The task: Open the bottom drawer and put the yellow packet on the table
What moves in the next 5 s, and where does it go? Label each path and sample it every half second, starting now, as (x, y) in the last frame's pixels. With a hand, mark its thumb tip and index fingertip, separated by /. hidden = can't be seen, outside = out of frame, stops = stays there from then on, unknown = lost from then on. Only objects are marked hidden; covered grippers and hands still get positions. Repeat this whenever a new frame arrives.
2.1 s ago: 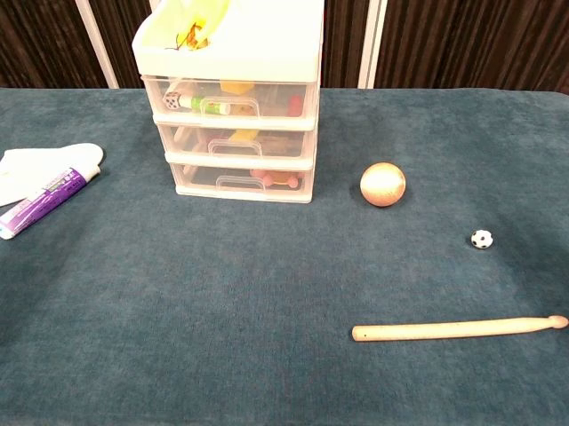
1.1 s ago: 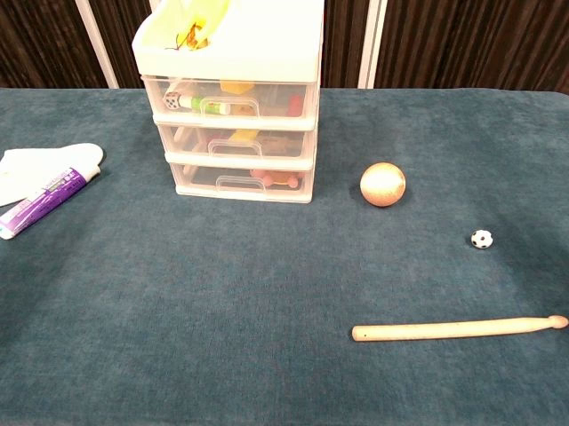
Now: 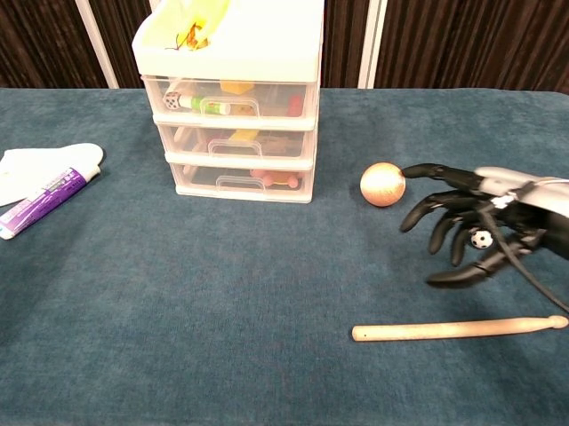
clear plastic drawer: (242, 129) (242, 129) (242, 129) (242, 129) (242, 129) (242, 129) (242, 129) (241, 129) (240, 129) (236, 131) (230, 137)
black and silver robot hand: (429, 281)/(402, 173) (317, 240)/(307, 170) (266, 212)/(269, 157) (242, 212)/(250, 160) (225, 209)/(235, 158) (218, 206)/(228, 156) (209, 205)/(220, 155) (201, 203)/(213, 153) (198, 202)/(211, 152) (193, 204)/(207, 153) (188, 211)/(200, 159)

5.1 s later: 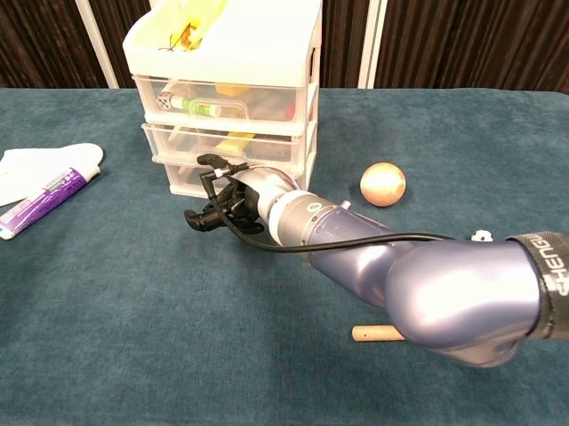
clear plastic drawer: (229, 138) (223, 149) (219, 157) (219, 157) (219, 157) (219, 157) (219, 157) (218, 158) (218, 160) stops
yellow packet: (236, 141) (231, 151) (226, 159) (226, 159) (226, 159) (226, 159) (226, 159) (225, 160) (225, 162) stops
black and silver robot hand: (187, 213)/(199, 160) (182, 230)/(192, 174) (175, 247)/(181, 189) (172, 239)/(175, 175) (186, 206)/(185, 137) (205, 199)/(201, 133) (219, 199)/(212, 141) (220, 206)/(210, 156) (217, 207)/(205, 163) (217, 206)/(206, 164) (215, 202)/(206, 164)

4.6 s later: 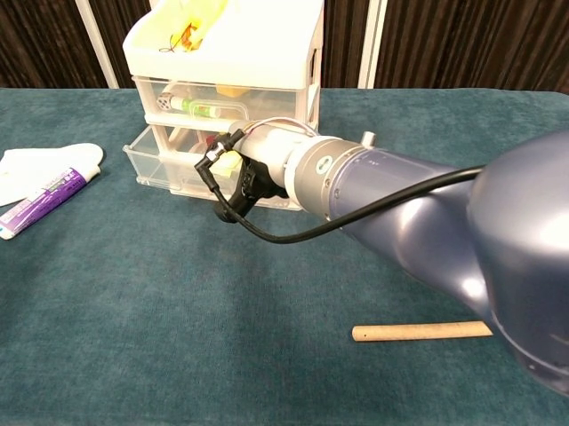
clear plastic drawer: (218, 160) (216, 163) (215, 169) (214, 172) (212, 175) stops
yellow packet: (225, 162) (223, 166) (222, 172) (221, 176) (220, 180) stops
black and silver robot hand: (218, 206)/(206, 164) (214, 201)/(205, 164) (220, 212)/(209, 174) (220, 217)/(206, 180) (219, 221)/(204, 186) (214, 210)/(200, 169) (205, 165)/(192, 113) (213, 155)/(184, 108) (216, 163)/(175, 119) (234, 175)/(180, 139) (245, 184)/(185, 155)

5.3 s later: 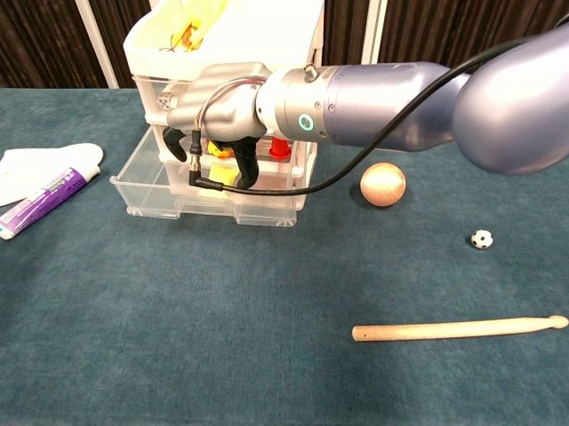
yellow packet: (220, 181) (220, 181) (220, 181) (220, 181) (220, 182) (213, 179) (216, 134) (297, 118) (375, 156) (374, 207) (367, 217)
black and silver robot hand: (241, 187)/(183, 160) (242, 187)/(185, 162) (244, 191)/(196, 172) (243, 195)/(204, 177) (236, 196)/(210, 183) (226, 193)/(203, 177) (229, 150)/(200, 127) (309, 132)/(280, 109) (385, 169)/(362, 148) (392, 223)/(357, 198) (413, 220)/(357, 181)

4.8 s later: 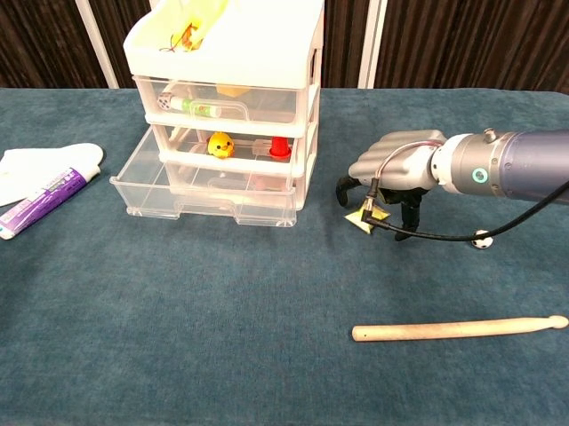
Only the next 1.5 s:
black and silver robot hand: (398, 238)/(343, 204) (436, 194)/(378, 147) outside outside

